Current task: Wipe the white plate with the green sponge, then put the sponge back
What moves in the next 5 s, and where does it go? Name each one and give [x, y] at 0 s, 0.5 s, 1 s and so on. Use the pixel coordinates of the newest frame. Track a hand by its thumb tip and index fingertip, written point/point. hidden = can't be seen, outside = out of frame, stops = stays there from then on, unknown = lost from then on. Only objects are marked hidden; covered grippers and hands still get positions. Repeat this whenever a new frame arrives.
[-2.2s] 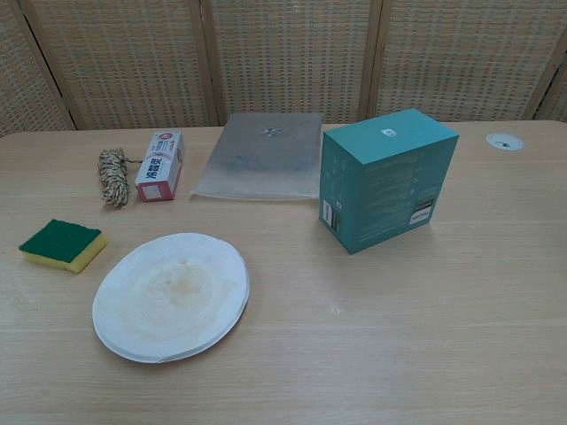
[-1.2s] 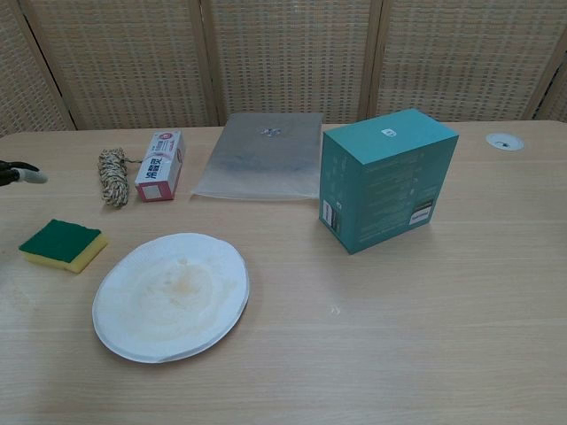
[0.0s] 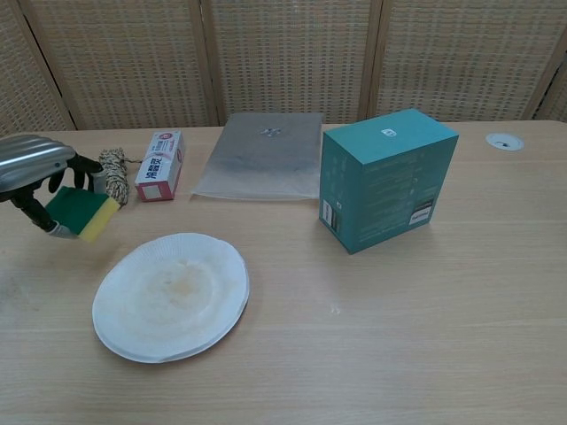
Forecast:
green and yellow sponge: [81, 213] [158, 244] [186, 276] [185, 270] [181, 260] [181, 282] [183, 268] [185, 254] [186, 269] [178, 261] [173, 282]
five-fingered robot hand: [76, 236]/[101, 196] [149, 268]/[183, 224] [183, 299]/[214, 256] [186, 291]/[212, 247] [182, 281]/[207, 235] [182, 303]/[208, 257] [185, 289]/[208, 242] [190, 273]/[208, 228] [192, 288]/[210, 245] [181, 280]/[202, 235] [176, 302]/[198, 257]

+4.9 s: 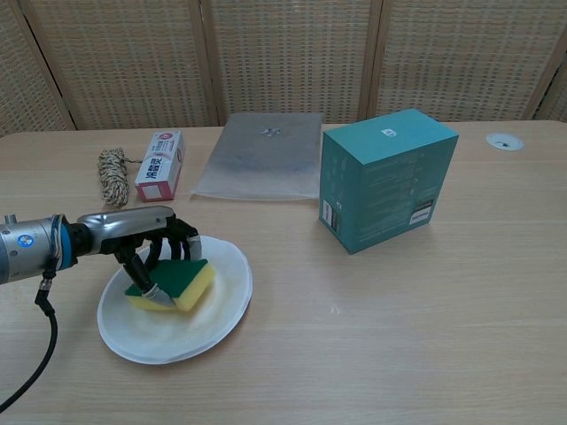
green and yellow sponge: [170, 285] [179, 273] [199, 279] [194, 284] [220, 269] [221, 282] [209, 277] [192, 270] [187, 271] [122, 227] [53, 228]
white paper plate: [175, 299] [185, 298] [186, 298] [180, 300] [183, 296] [180, 297] [174, 297] stops
five-fingered robot hand: [174, 305]/[197, 260] [181, 294]/[203, 248] [201, 301]/[223, 254] [200, 305]/[218, 258] [224, 289]/[242, 241] [227, 304]/[243, 256] [214, 297]/[231, 250] [197, 289]/[215, 244] [193, 291]/[210, 245] [128, 248]/[146, 203] [51, 249]/[79, 195]

